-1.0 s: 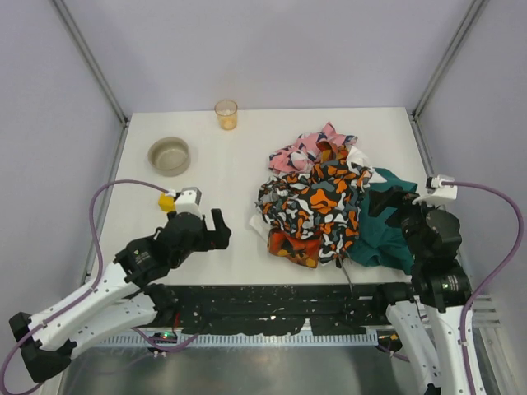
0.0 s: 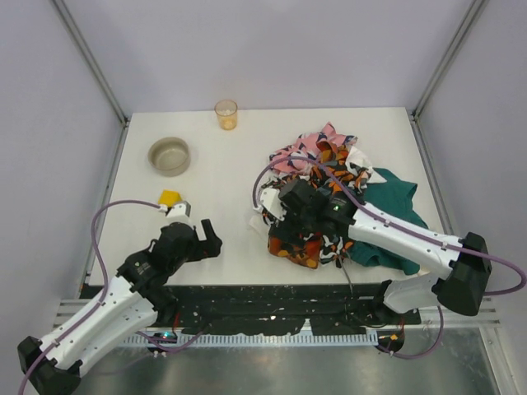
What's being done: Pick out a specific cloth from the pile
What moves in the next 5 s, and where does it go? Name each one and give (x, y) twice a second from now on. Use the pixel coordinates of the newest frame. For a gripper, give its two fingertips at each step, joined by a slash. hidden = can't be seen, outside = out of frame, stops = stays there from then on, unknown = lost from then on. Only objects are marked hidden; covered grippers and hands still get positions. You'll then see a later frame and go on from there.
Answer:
grey cloth: hidden hidden hidden (317, 220) (319, 219) (320, 219) (323, 211) (314, 181) (291, 161) (230, 148) (148, 169)
orange, black and white camouflage cloth: (317, 204) (309, 201) (319, 189) (359, 183) (365, 186) (365, 186) (364, 184) (358, 181) (363, 186) stops
pink patterned cloth: (308, 151) (311, 150) (329, 139) (325, 142) (325, 140) (325, 140) (325, 140) (328, 139) (328, 139) (325, 140) (319, 141)
white cloth: (317, 194) (334, 185) (343, 176) (299, 197) (317, 194) (317, 194) (318, 189) (323, 172) (332, 166) (325, 169) (317, 171)
teal cloth: (384, 222) (384, 217) (389, 210) (392, 228) (392, 230) (392, 230) (386, 232) (364, 239) stops
orange and red patterned cloth: (306, 222) (318, 208) (329, 184) (331, 171) (339, 174) (339, 175) (335, 186) (320, 202) (321, 203) (323, 197) (327, 192)
left gripper: (205, 220)/(221, 243) (207, 221)/(222, 244) (209, 220)/(225, 244) (245, 209)/(265, 240) (301, 198)/(322, 229) (303, 199)/(321, 224) (313, 205)/(319, 214) (313, 150)/(316, 156) (286, 109)/(288, 114) (217, 82)/(218, 88) (178, 72)/(179, 79)
right gripper: (272, 230)/(290, 244) (264, 255)/(293, 266) (287, 213)/(297, 221) (339, 167)/(347, 165) (359, 169)/(366, 165) (360, 171)/(367, 167) (356, 171)/(364, 167) (354, 172)/(361, 169) (362, 174)/(370, 172) (364, 176)/(371, 169) (366, 177)/(376, 159)

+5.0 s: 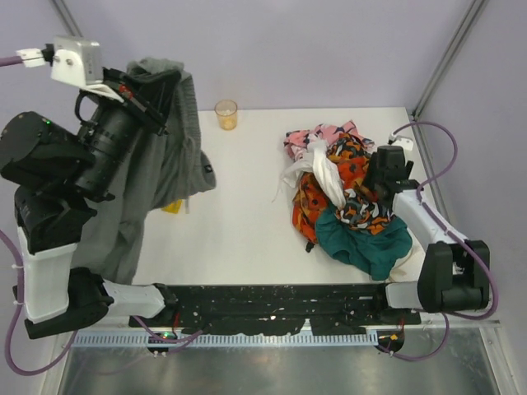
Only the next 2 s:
grey cloth: (147, 169) (212, 181) (210, 215) (232, 233) (230, 232)
white cloth: (317, 171) (302, 191) (298, 195) stops
orange and red patterned cloth: (327, 193) (341, 186) stops
left gripper: (178, 72)/(179, 78) (194, 120)/(195, 127) (205, 161)/(207, 168) (232, 211)/(238, 219) (207, 198)/(228, 217)
right gripper: (366, 177)/(375, 160) (369, 178)/(387, 148) (370, 188)/(390, 159) (366, 199)/(385, 170) (366, 200)/(385, 170)

